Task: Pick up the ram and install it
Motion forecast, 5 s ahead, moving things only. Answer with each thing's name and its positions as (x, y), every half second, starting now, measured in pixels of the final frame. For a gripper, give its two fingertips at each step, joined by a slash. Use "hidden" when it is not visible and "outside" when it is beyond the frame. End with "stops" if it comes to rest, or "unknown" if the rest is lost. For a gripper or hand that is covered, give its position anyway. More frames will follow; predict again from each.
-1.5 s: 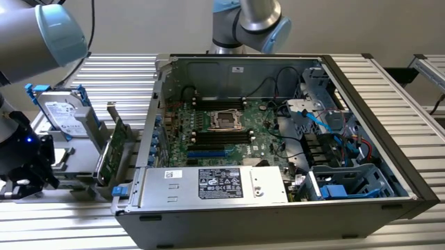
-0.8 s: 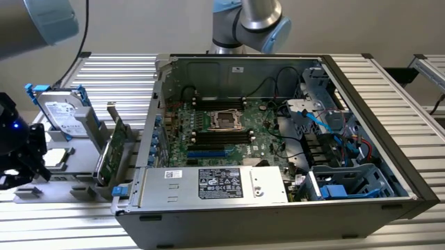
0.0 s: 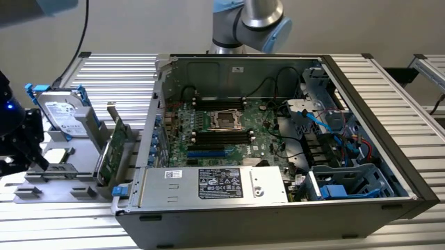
green RAM stick: (35, 169) (37, 160) (38, 151) (40, 142) (48, 133) (56, 124) (64, 115) (77, 109) (93, 106) (111, 105) (128, 104)
gripper: (41, 169)/(40, 171) (46, 161)/(45, 163) (51, 153)/(50, 155) (56, 145)/(56, 146) (62, 136)/(61, 137) (67, 126)/(66, 128) (75, 116)/(74, 117) (87, 108)/(86, 110) (104, 106)/(103, 108) (121, 105)/(121, 106) (138, 104)/(138, 105)

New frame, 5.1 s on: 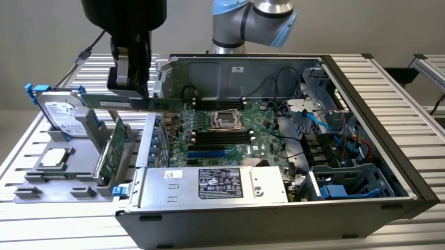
green RAM stick: (131, 103) (147, 103) (162, 103) (177, 104) (191, 104) (202, 104) (211, 105) (218, 105) (223, 105) (226, 105) (228, 105)
gripper: (141, 103)/(141, 105) (156, 103)/(156, 105) (168, 104)/(168, 105) (182, 104)/(182, 105) (196, 104)/(196, 105) (208, 104)/(208, 106) (217, 105)/(218, 106) (223, 105)/(224, 106) (228, 104)/(228, 106) (230, 104)/(231, 105) (232, 104)/(232, 105)

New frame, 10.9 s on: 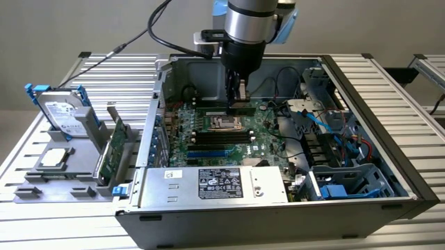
green RAM stick: (225, 113) (226, 115) (226, 119) (225, 123) (225, 127) (224, 130) (224, 133) stops
gripper: (230, 111)/(230, 112) (230, 114)/(230, 115) (230, 118)/(230, 119) (229, 121)/(230, 123) (229, 125)/(229, 127) (229, 129)/(229, 130) (228, 132)/(228, 133) stops

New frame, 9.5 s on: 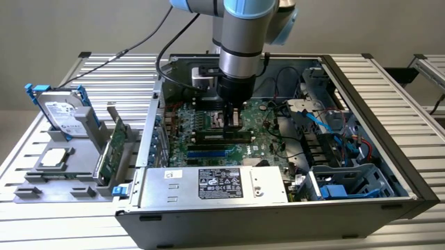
gripper: (227, 135)/(227, 136) (227, 134)/(228, 138) (226, 131)/(228, 140) (226, 129)/(227, 138) (225, 127)/(227, 135) (226, 129)/(226, 133) stops

